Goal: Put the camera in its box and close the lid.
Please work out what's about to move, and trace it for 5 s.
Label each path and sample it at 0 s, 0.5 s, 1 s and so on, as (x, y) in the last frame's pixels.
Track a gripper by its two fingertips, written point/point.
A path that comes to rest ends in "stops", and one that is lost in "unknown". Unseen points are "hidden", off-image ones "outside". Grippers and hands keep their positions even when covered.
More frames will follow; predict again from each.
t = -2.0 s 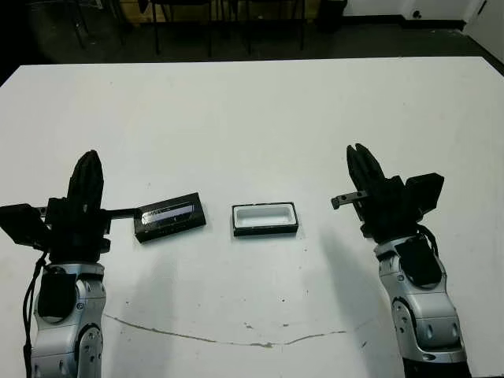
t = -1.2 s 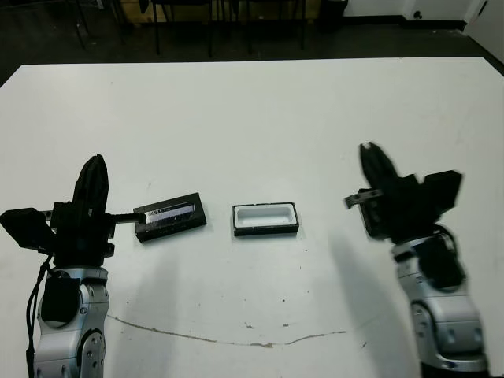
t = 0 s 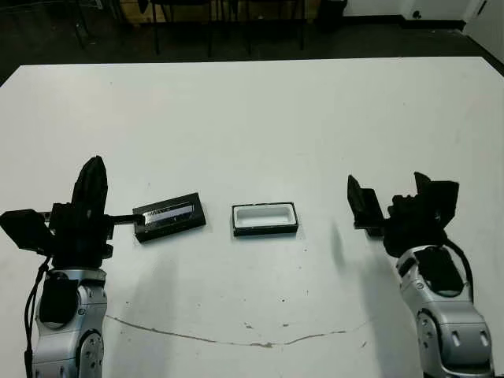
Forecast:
small black camera: (372, 213) (372, 213) (372, 213) (372, 213) (372, 213) (372, 213) (373, 209) (381, 189) (358, 141) (285, 149) (266, 176)
left gripper: (94, 158)/(100, 157) (94, 158)/(100, 158) (96, 160)/(102, 159) (96, 161)/(102, 160) (97, 162)/(102, 161) (98, 164)/(103, 163) (99, 165)/(104, 164) (101, 165)/(106, 164) (104, 168)/(110, 167) stops
right gripper: (350, 175)/(415, 172) (351, 189)/(417, 188) (347, 200)/(410, 201) (344, 206)/(405, 207) (347, 209)/(398, 210) (355, 210)/(390, 212) (363, 208)/(385, 209) (370, 192)/(394, 190) (350, 152)/(371, 142) (287, 161)/(295, 140) (269, 186)/(269, 163)

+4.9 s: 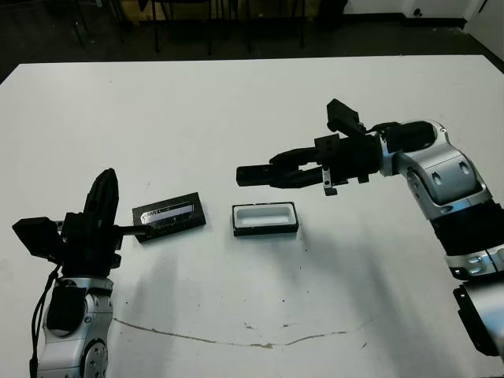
small black camera: (266, 174) (266, 183) (268, 197) (269, 209) (268, 214) (263, 215) stops
left gripper: (107, 169)/(113, 169) (108, 169)/(113, 169) (108, 170)/(114, 170) (109, 171)/(114, 170) (109, 172)/(115, 171) (111, 172)/(117, 172) (113, 172)/(118, 172) (114, 172)/(120, 172) (102, 157)/(109, 158) (105, 135)/(119, 147) (134, 129)/(156, 162)
right gripper: (269, 184)/(269, 161) (269, 194)/(269, 171) (270, 206)/(269, 184) (272, 216)/(270, 196) (273, 221)/(268, 201) (267, 222)/(264, 203) (274, 217)/(267, 189) (283, 188)/(290, 141) (305, 178)/(327, 139) (332, 182)/(351, 166) (345, 179)/(350, 175)

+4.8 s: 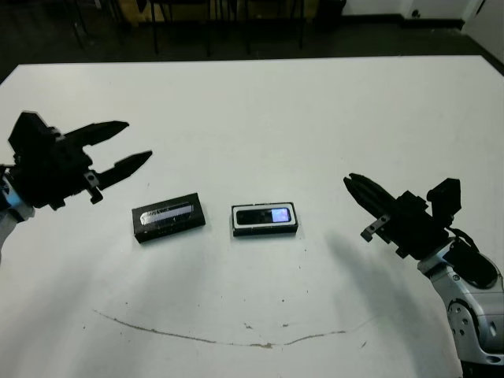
black box lid: (169, 217) (169, 217) (169, 217) (169, 217) (169, 217) (169, 217) (169, 217) (169, 217) (169, 217) (173, 216) (187, 195)
left gripper: (128, 124)/(152, 152) (142, 138)/(163, 176) (155, 152)/(173, 200) (164, 171)/(177, 218) (168, 182)/(178, 230) (166, 190)/(175, 237) (162, 197)/(171, 244) (158, 201)/(168, 241) (153, 203)/(165, 236) (153, 209)/(166, 233) (165, 190)/(179, 216)
right gripper: (344, 178)/(350, 174) (345, 181)/(351, 177) (346, 183)/(352, 180) (347, 185)/(353, 181) (348, 186)/(354, 182) (348, 187)/(354, 183) (348, 188)/(354, 184) stops

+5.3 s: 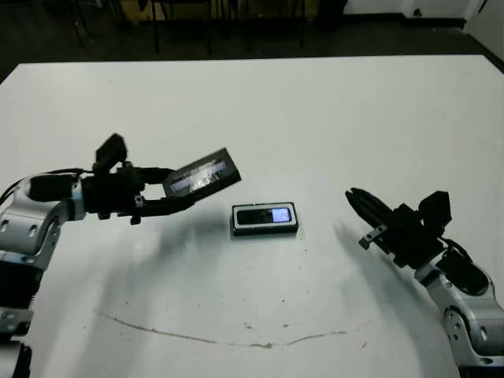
black box lid: (202, 177) (226, 192) (233, 203) (239, 211) (244, 213) (250, 213) (256, 213) (260, 214) (264, 215) (267, 215) (268, 216)
left gripper: (178, 172)/(194, 202) (202, 183)/(216, 210) (212, 192)/(222, 220) (218, 200)/(226, 229) (223, 202)/(231, 232) (229, 202)/(238, 233) (235, 203)/(244, 234) (240, 203)/(249, 235) (243, 201)/(250, 235) (246, 200)/(252, 235) (249, 199)/(253, 238)

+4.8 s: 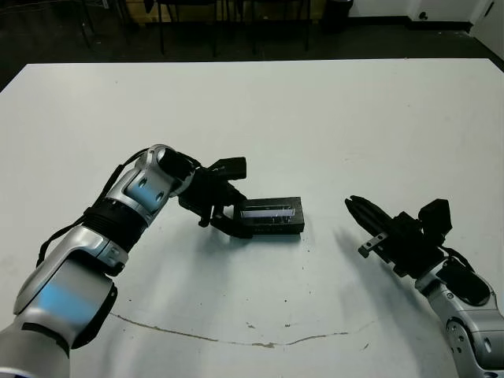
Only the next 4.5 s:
left gripper: (247, 199)/(253, 235) (253, 198)/(252, 242) (245, 197)/(243, 245) (219, 195)/(220, 243) (186, 165)/(197, 210) (228, 138)/(251, 159) (268, 177)/(277, 183) (272, 194)/(278, 198) (267, 194)/(272, 198) (180, 160)/(184, 162)

